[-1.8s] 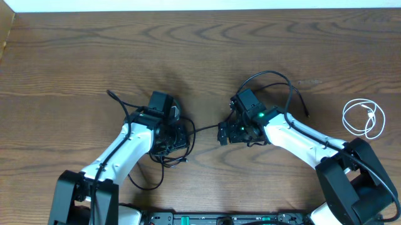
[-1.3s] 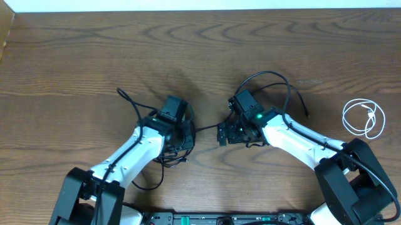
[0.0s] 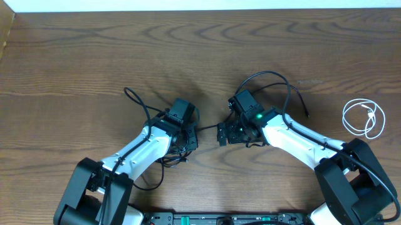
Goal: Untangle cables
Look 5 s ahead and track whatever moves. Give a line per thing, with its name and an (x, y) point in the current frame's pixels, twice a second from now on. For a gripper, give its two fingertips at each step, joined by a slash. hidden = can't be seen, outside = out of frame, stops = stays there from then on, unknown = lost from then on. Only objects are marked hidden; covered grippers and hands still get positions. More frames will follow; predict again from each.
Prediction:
coiled black cable: (173, 144) (173, 144) (173, 144) (173, 144) (173, 144) (173, 144) (173, 144) (173, 144) (175, 139) (183, 131) (172, 120)
robot's left gripper: (184, 145)/(192, 144) (184, 145)/(192, 144) (184, 145)/(192, 144) (184, 145)/(194, 143) (184, 145)/(194, 143) (185, 145)/(192, 143) (188, 144)/(189, 144) (188, 145)/(189, 144) (187, 135)/(188, 135) (180, 116)/(181, 116) (167, 118)/(168, 119)

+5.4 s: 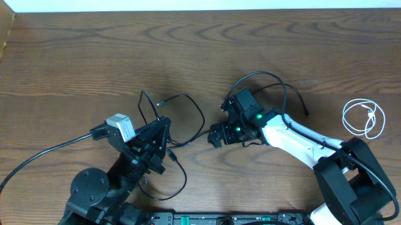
coiled black cable: (170, 120) (165, 121) stops
robot's left gripper: (167, 118)/(168, 119) (153, 122)/(154, 122) (157, 120)/(159, 119) (163, 127)/(167, 126) (161, 132)/(180, 131) (178, 141)/(191, 141) (195, 149)/(200, 149) (204, 148)/(209, 148) (190, 132)/(192, 132) (189, 140)/(192, 140) (189, 142)/(192, 141)

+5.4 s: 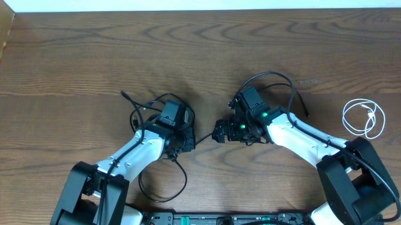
long black USB cable: (214, 139) (216, 142) (218, 145) (219, 146) (219, 146) (219, 146) (219, 147) (219, 146) (219, 145) (226, 143) (259, 142)
robot's left gripper: (189, 144)/(191, 144) (196, 149)/(198, 148) (201, 152)/(204, 152) (203, 152)/(205, 152) (188, 134)/(191, 133) (167, 127)/(169, 126) stops
robot's right gripper: (214, 136)/(238, 137) (214, 136)/(238, 137) (214, 136)/(238, 137) (214, 136)/(238, 137) (213, 136)/(238, 138) (197, 152)/(221, 157) (205, 156)/(212, 160) (202, 146)/(210, 152) (199, 143)/(206, 148) (209, 141)/(209, 141) (248, 149)/(253, 150)

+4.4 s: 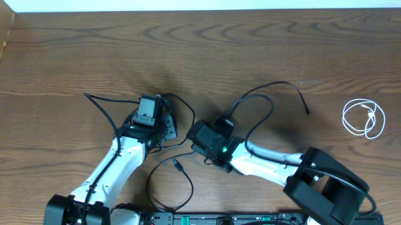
long black USB cable: (218, 144) (258, 142) (262, 142) (262, 142) (264, 143) (254, 117) (244, 92) (296, 57) (332, 88) (329, 56) (345, 83)
robot's right gripper: (203, 143)/(203, 143) (247, 148)/(248, 148) (243, 147)/(258, 152) (248, 149)/(257, 152) (255, 152)/(255, 152) (251, 142)/(251, 142) (266, 65)/(266, 65) (347, 30)/(347, 30) (352, 44)/(352, 44) (390, 9)/(390, 9) (375, 71)/(375, 71)

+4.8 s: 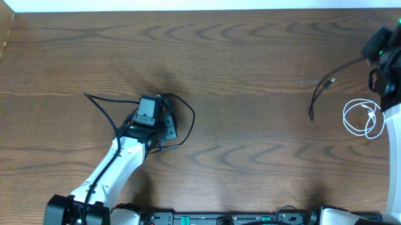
long black USB cable: (348, 69) (341, 103) (333, 129) (332, 134) (333, 134) (334, 133) (334, 133) (334, 133) (340, 118) (349, 113) (351, 114)
robot's right gripper: (391, 43)/(391, 43) (361, 107)/(361, 107) (332, 137)/(332, 137) (316, 146)/(316, 146) (327, 131)/(342, 139) (307, 127)/(329, 137) (274, 160)/(290, 163) (276, 167)/(277, 167) (285, 126)/(285, 126) (311, 116)/(311, 116) (318, 117)/(320, 118)

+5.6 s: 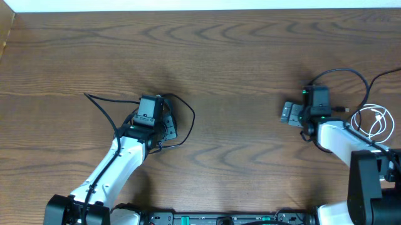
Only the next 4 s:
coiled black cable: (164, 122) (164, 122) (164, 122) (164, 122) (164, 122) (164, 122) (172, 130) (180, 136) (180, 135)
robot's left gripper: (163, 127)/(171, 126) (163, 127)/(171, 126) (163, 128)/(171, 126) (165, 127)/(166, 126) (162, 129)/(163, 129) (174, 134)/(175, 134) (191, 145)/(192, 145) (208, 155)/(210, 154) (180, 124)/(182, 123)
robot's right gripper: (286, 111)/(315, 116) (260, 110)/(288, 109) (259, 111)/(264, 110) (234, 114)/(234, 114) (221, 120)/(222, 120) (207, 129)/(230, 124) (209, 129)/(232, 124) (220, 124)/(245, 122) (220, 122)/(245, 119)

